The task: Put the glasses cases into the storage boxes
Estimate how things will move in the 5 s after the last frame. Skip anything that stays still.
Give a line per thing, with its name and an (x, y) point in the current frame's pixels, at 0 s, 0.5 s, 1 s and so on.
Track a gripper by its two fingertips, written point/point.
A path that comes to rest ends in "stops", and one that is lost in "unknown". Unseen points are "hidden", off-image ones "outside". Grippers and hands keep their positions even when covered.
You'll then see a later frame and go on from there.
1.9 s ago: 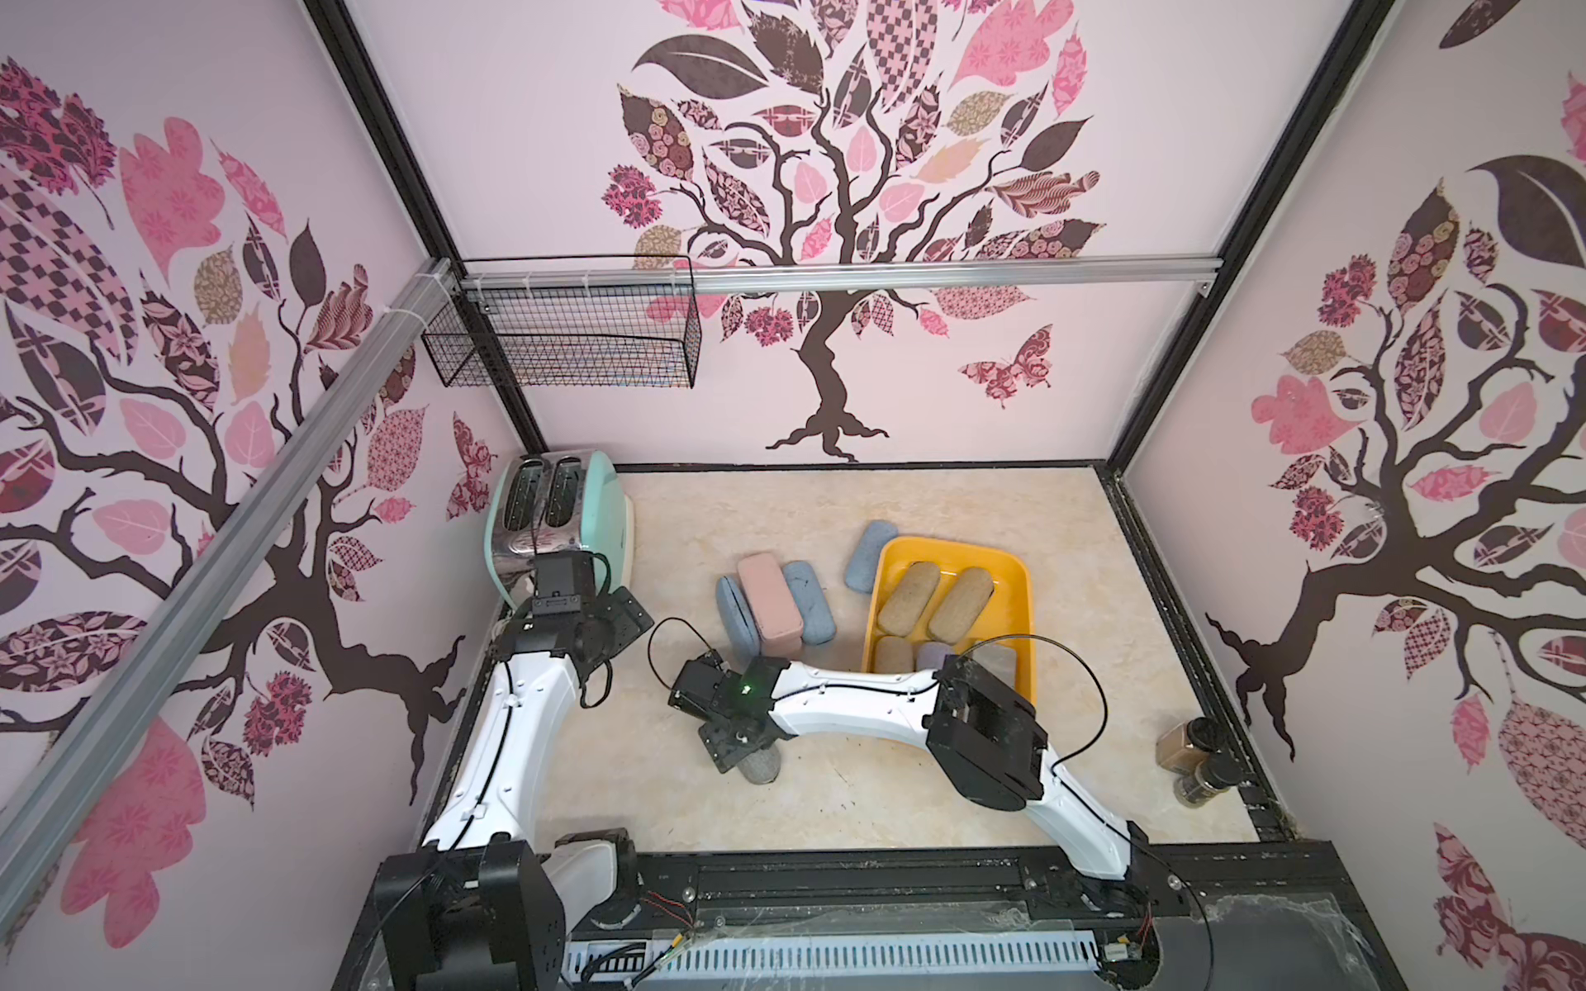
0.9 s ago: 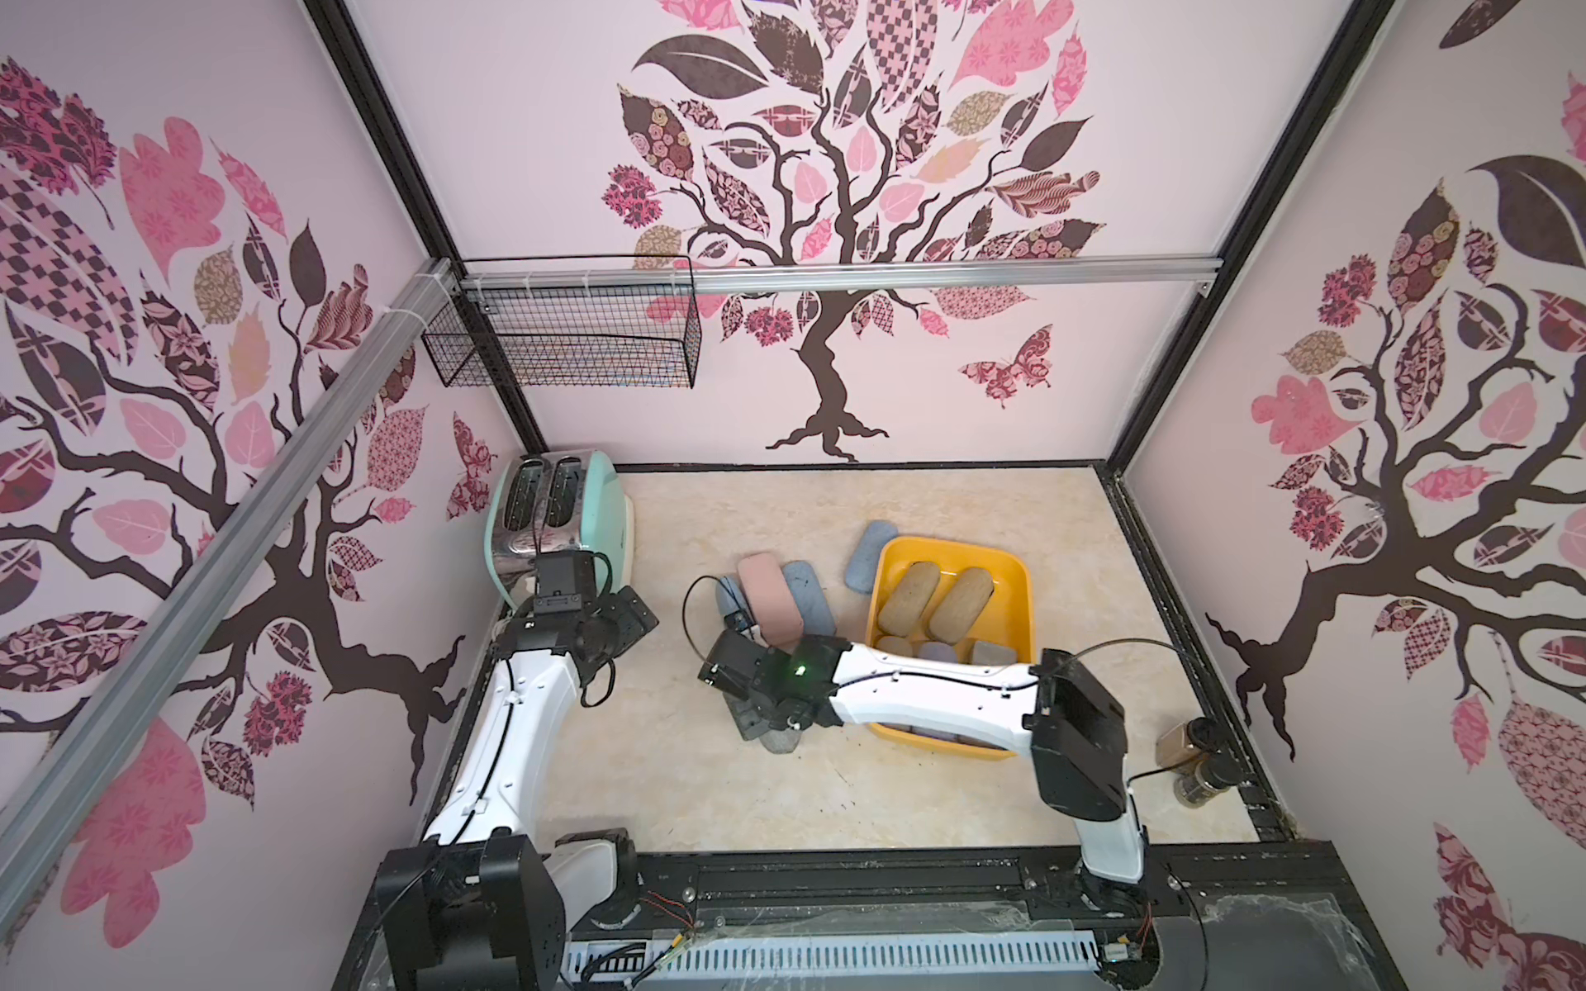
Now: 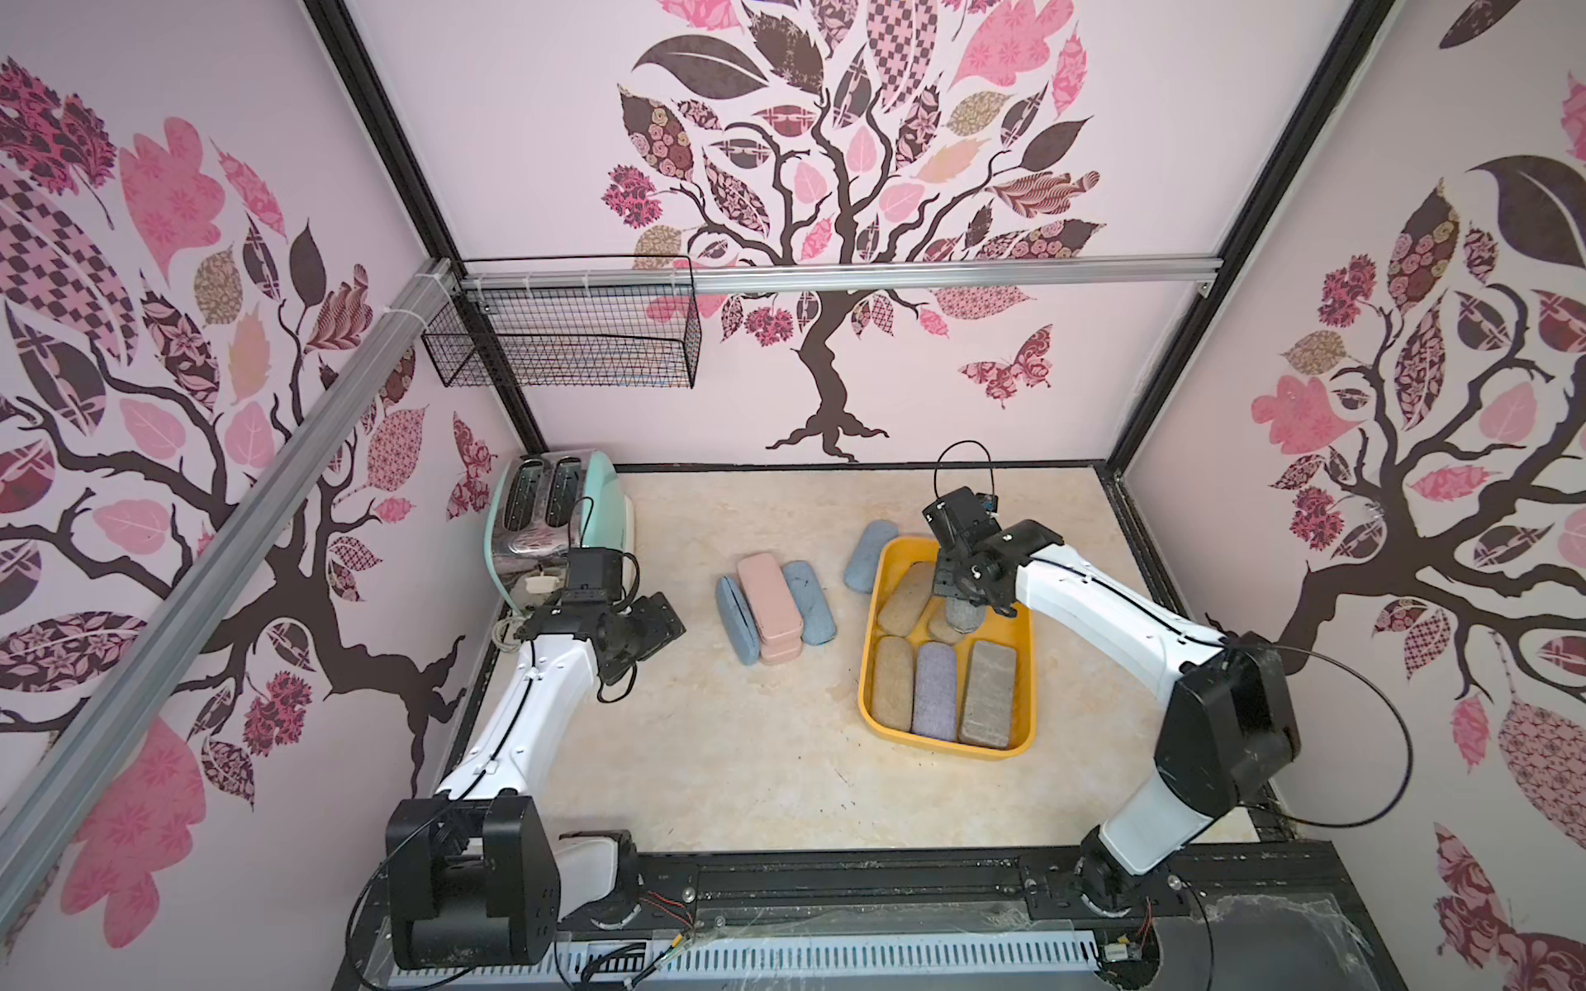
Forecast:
robot's right gripper: (949, 577)/(987, 584) (966, 597)/(1003, 604) (970, 598)/(1006, 607) (960, 595)/(994, 605) (977, 600)/(1012, 611) (979, 591)/(1014, 602) (991, 564)/(1026, 579) (983, 585)/(1017, 597) (984, 572)/(1019, 581) (978, 598)/(1014, 608) (973, 594)/(1025, 612)

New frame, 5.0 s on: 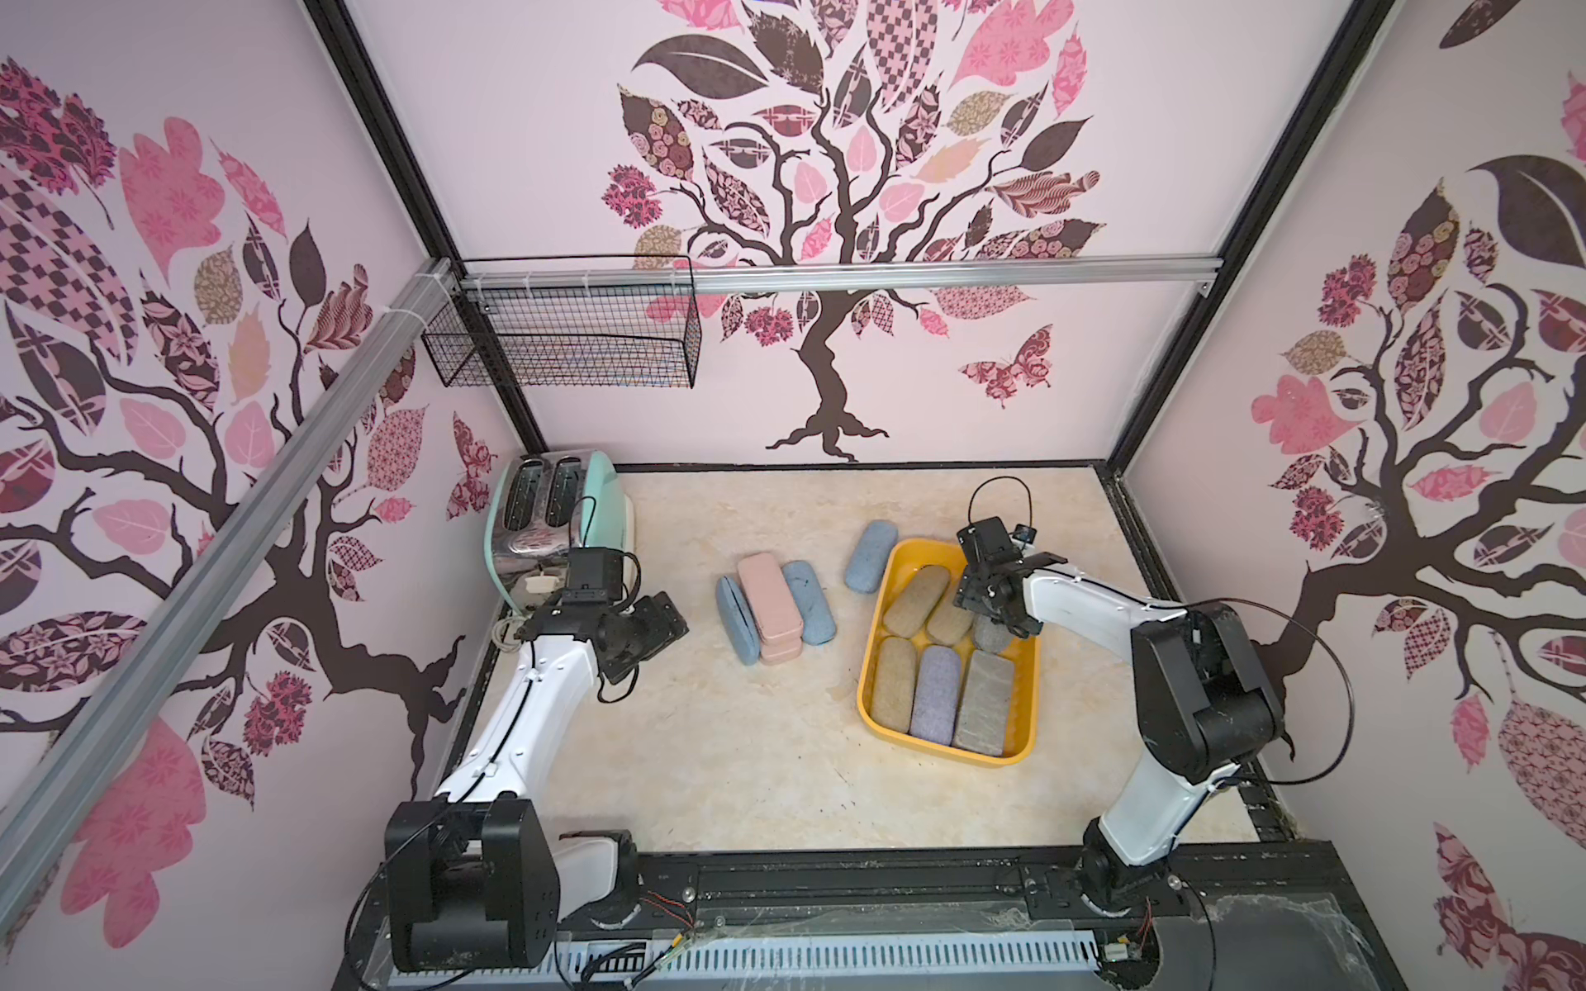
robot's left gripper: (641, 655)/(684, 623) (641, 654)/(684, 623) (640, 654)/(684, 623) (640, 653)/(684, 622) (640, 653)/(683, 622) (638, 651)/(682, 620) (638, 651)/(682, 620) (638, 651)/(681, 620) (690, 646)/(737, 621) (723, 620)/(760, 598) (742, 594)/(785, 584)
robot's right gripper: (973, 594)/(1025, 612) (975, 590)/(1027, 606) (981, 594)/(1018, 605) (978, 572)/(1017, 580) (982, 598)/(1016, 619) (980, 594)/(1010, 618) (969, 583)/(1014, 615) (983, 604)/(991, 609) (962, 596)/(993, 609) (947, 604)/(982, 615) (957, 616)/(990, 627)

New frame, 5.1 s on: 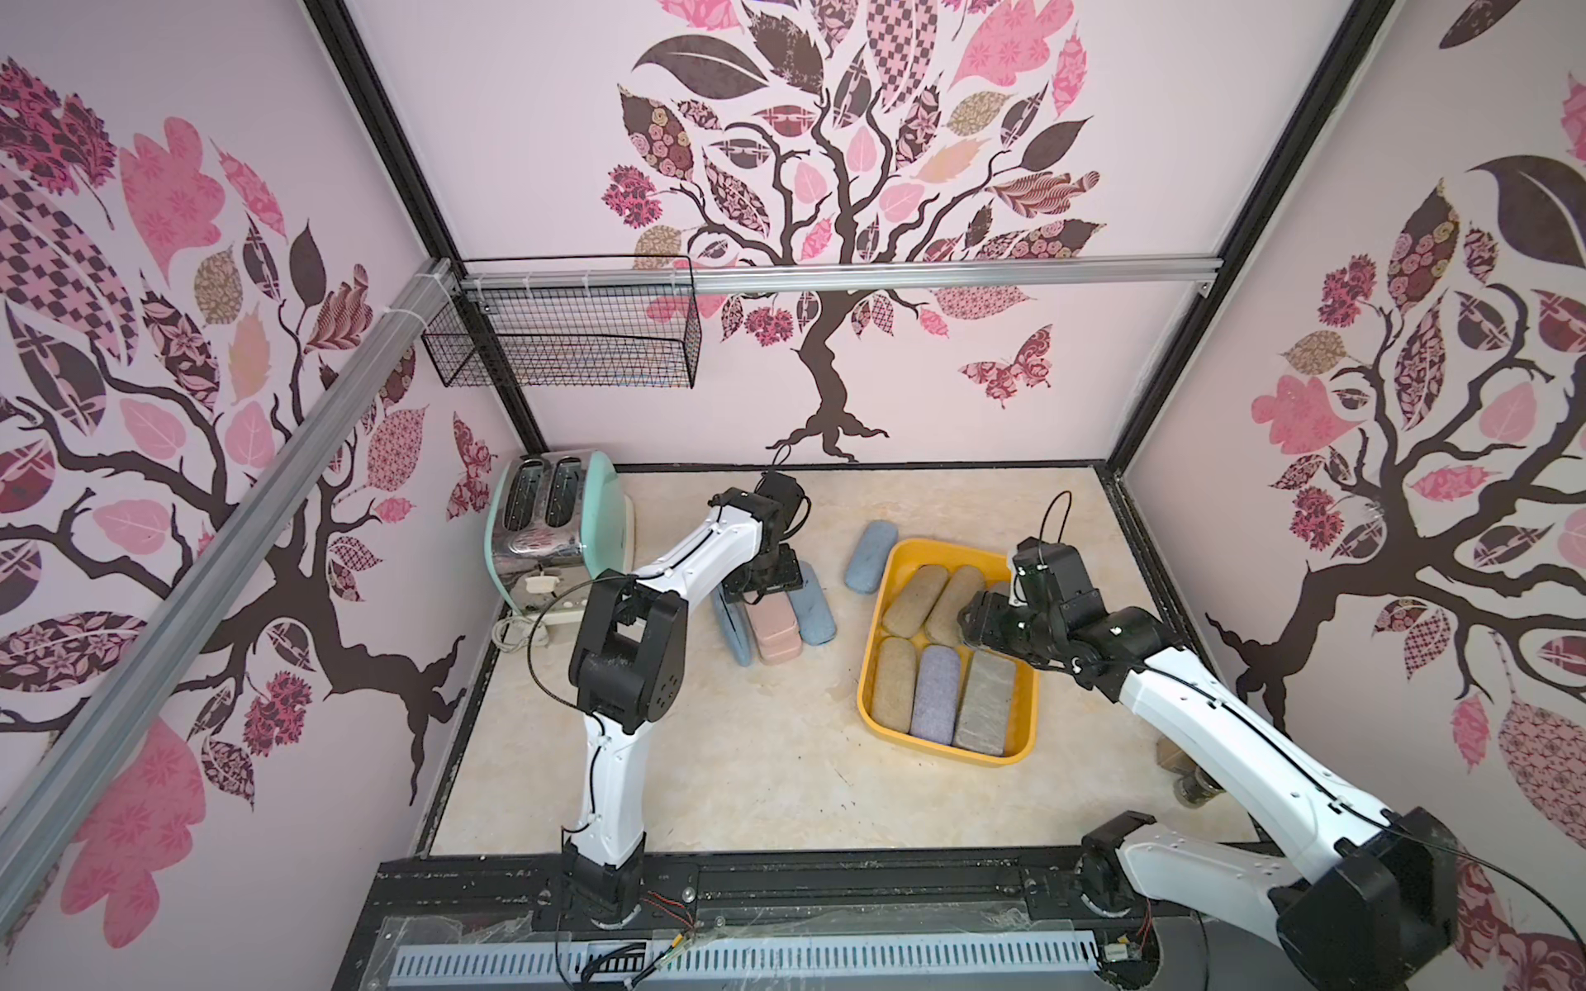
pink rectangular glasses case: (768, 597) (768, 597) (771, 596) (814, 593) (975, 704) (986, 708) (998, 709) (996, 703) stops
robot's left gripper: (739, 597)/(783, 587) (742, 604)/(782, 596) (745, 606)/(783, 596) (802, 584)/(845, 576) (952, 687)/(998, 696) (966, 688)/(1012, 697) (972, 692)/(1026, 701) (943, 642)/(992, 648) (732, 609)/(779, 593) (720, 627)/(765, 606) (779, 597)/(822, 588)
robot's right gripper: (958, 616)/(992, 627) (962, 615)/(995, 626) (967, 617)/(1001, 628) (1045, 552)/(1082, 573) (1072, 543)/(1110, 564) (1061, 562)/(1099, 582) (1063, 564)/(1102, 585) (1058, 574)/(1091, 591) (995, 721)/(1019, 729) (990, 733)/(1011, 740) (982, 664)/(1004, 672)

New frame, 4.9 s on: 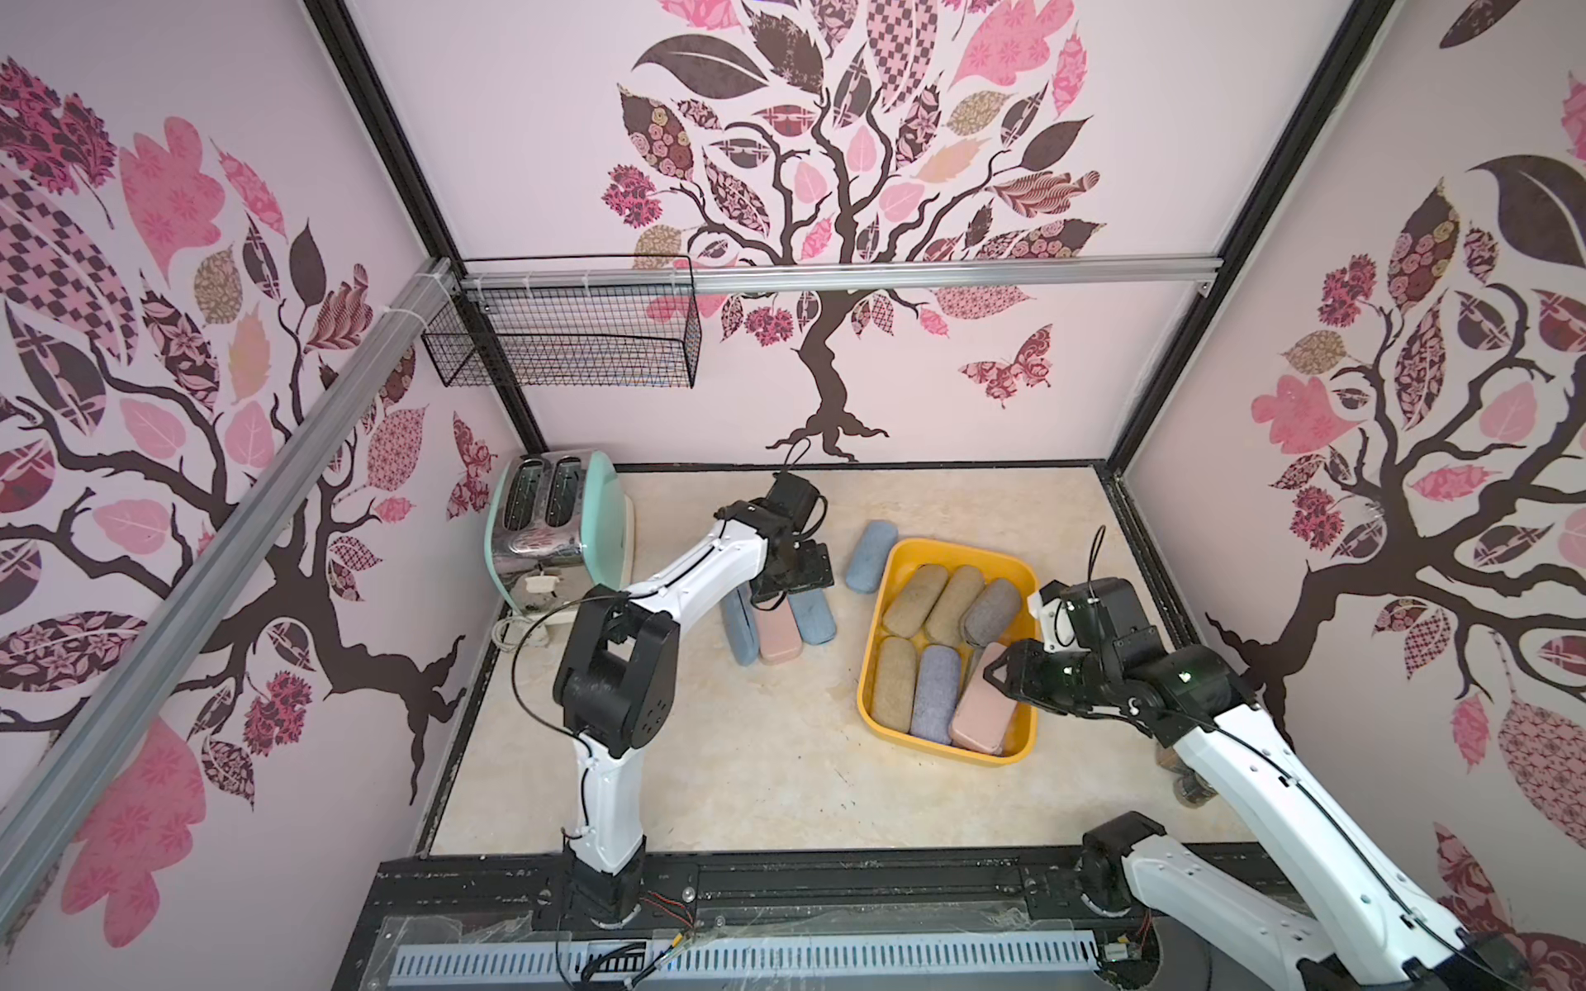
blue oval glasses case: (870, 555) (870, 555) (870, 557) (864, 566) (848, 571) (864, 568) (915, 619) (921, 610) (917, 607) hidden (914, 605)
robot's left gripper: (776, 591)/(821, 579) (811, 558)/(852, 549) (845, 544)/(887, 539) (835, 550)/(873, 551) (823, 559)/(854, 560) (838, 526)/(870, 523) (914, 609)/(948, 611) (903, 583)/(943, 583) (907, 568)/(954, 564) (681, 529)/(735, 506) (643, 640)/(689, 612)
robot's right gripper: (984, 673)/(1005, 682) (977, 650)/(998, 658) (981, 646)/(1003, 655) (980, 646)/(1002, 655) (979, 640)/(1001, 650) (991, 626)/(1014, 636) (1009, 599)/(1034, 610) (1012, 606)/(1038, 617) (1011, 605)/(1037, 617) (896, 622)/(922, 623) (813, 598)/(844, 593)

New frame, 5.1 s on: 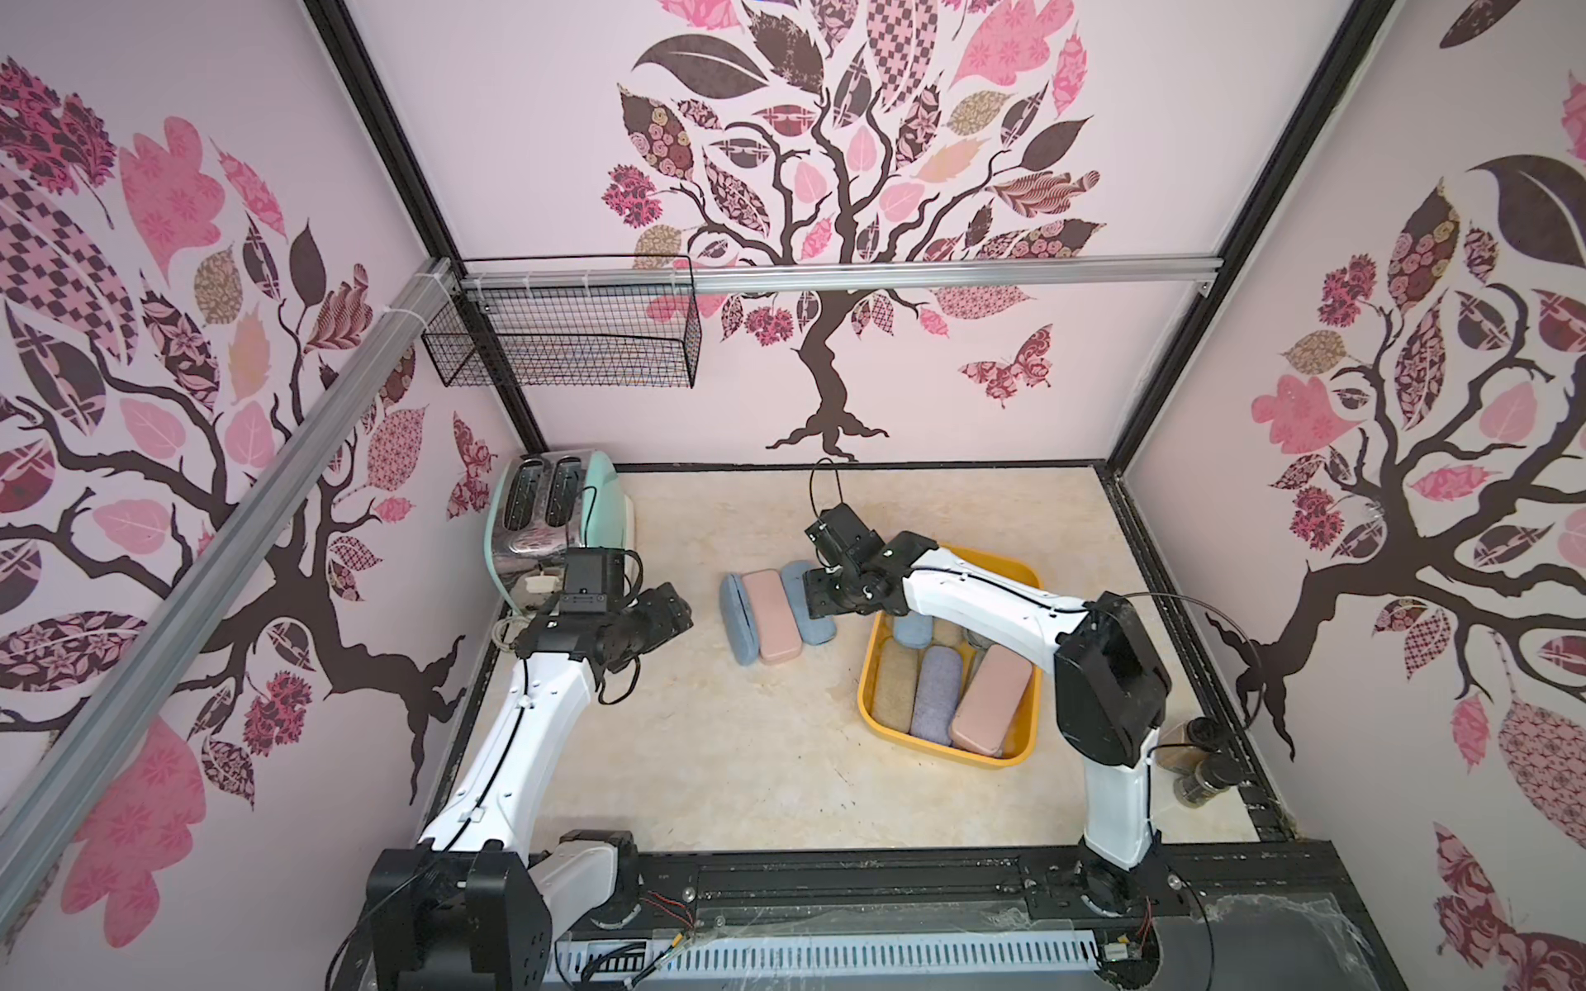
blue oval glasses case: (808, 602) (808, 602) (807, 601) (806, 600) (808, 600) (813, 600) (823, 575) (946, 563) (948, 580) (954, 590) (954, 592)
robot's left gripper: (644, 638)/(689, 610) (657, 644)/(699, 617) (659, 643)/(700, 616) (661, 643)/(701, 616) (662, 643)/(702, 616) (662, 642)/(702, 616) (665, 644)/(704, 617) (674, 648)/(714, 623) (676, 652)/(718, 629) stops
robot's right gripper: (806, 599)/(840, 593) (792, 600)/(824, 592) (788, 598)/(820, 590) (783, 600)/(822, 590) (788, 618)/(830, 605) (795, 614)/(826, 603) (803, 582)/(838, 574) (928, 561)/(966, 568) (930, 584)/(966, 593) (932, 587)/(978, 600) (940, 565)/(985, 579)

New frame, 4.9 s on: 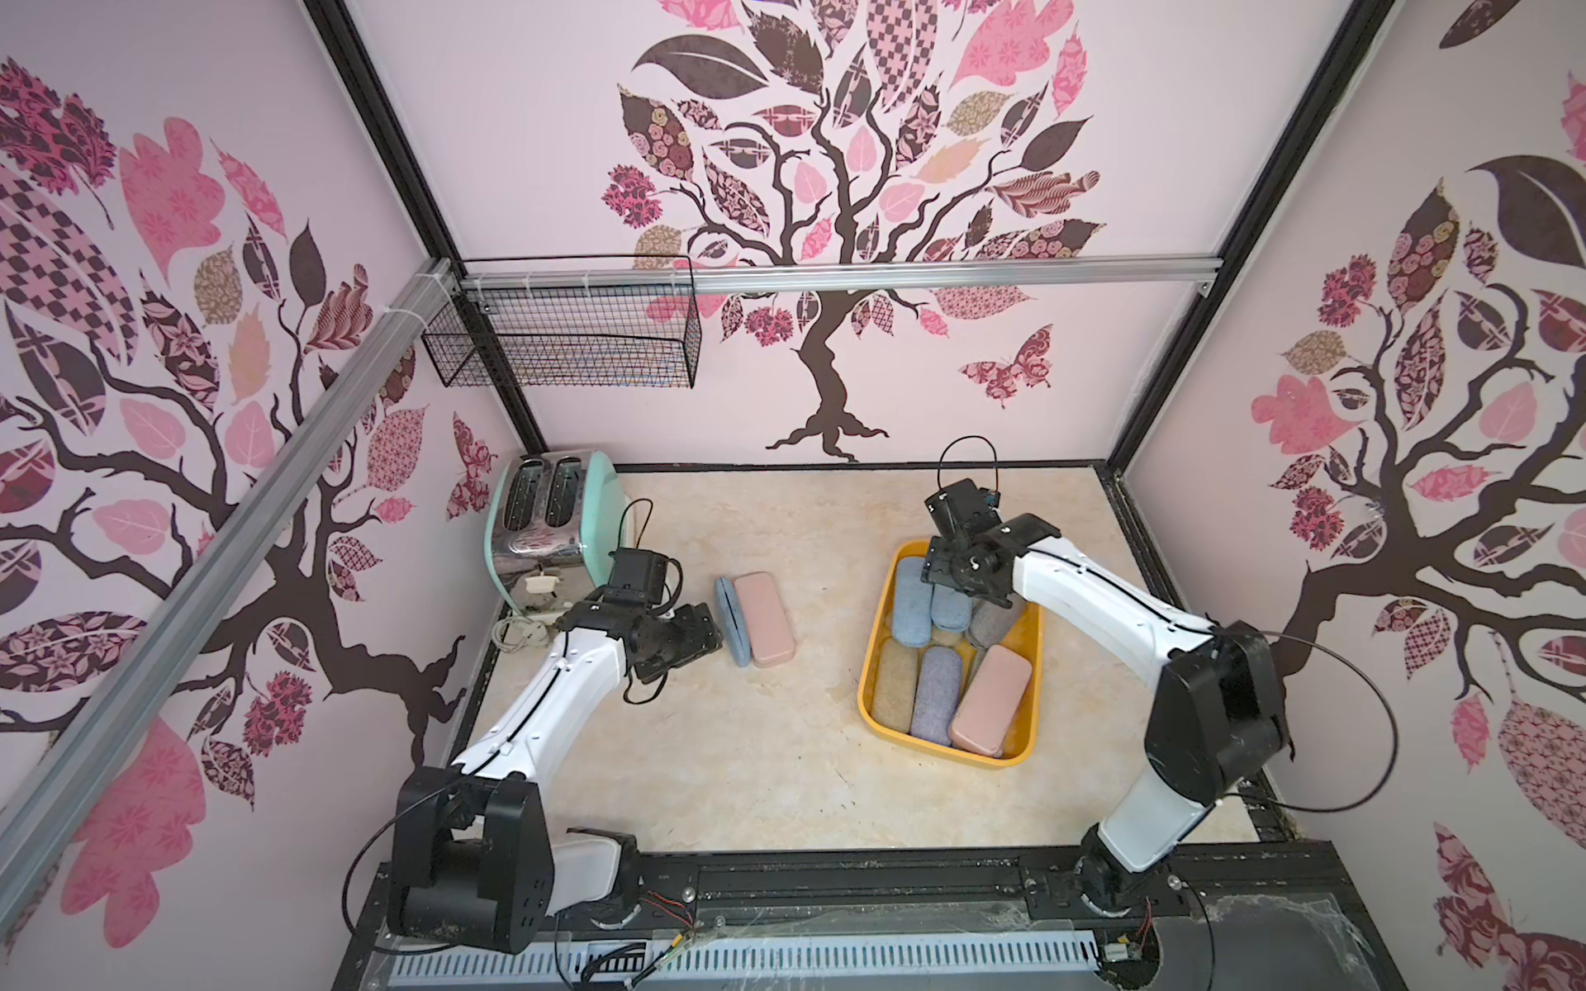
blue oval glasses case: (731, 619) (731, 619) (731, 619) (731, 619) (729, 621) (733, 622) (731, 622) (716, 627) (712, 629) (703, 637) (702, 639)
robot's left gripper: (678, 659)/(722, 637) (702, 598)/(746, 584) (708, 613)/(751, 605) (703, 607)/(745, 601) (699, 618)/(739, 613) (665, 636)/(707, 627) (698, 611)/(746, 607) (670, 618)/(717, 610) (670, 632)/(717, 620) (676, 632)/(722, 618) (680, 643)/(720, 632)
robot's right gripper: (934, 567)/(981, 580) (947, 601)/(989, 613) (944, 598)/(986, 610) (939, 599)/(979, 611) stops

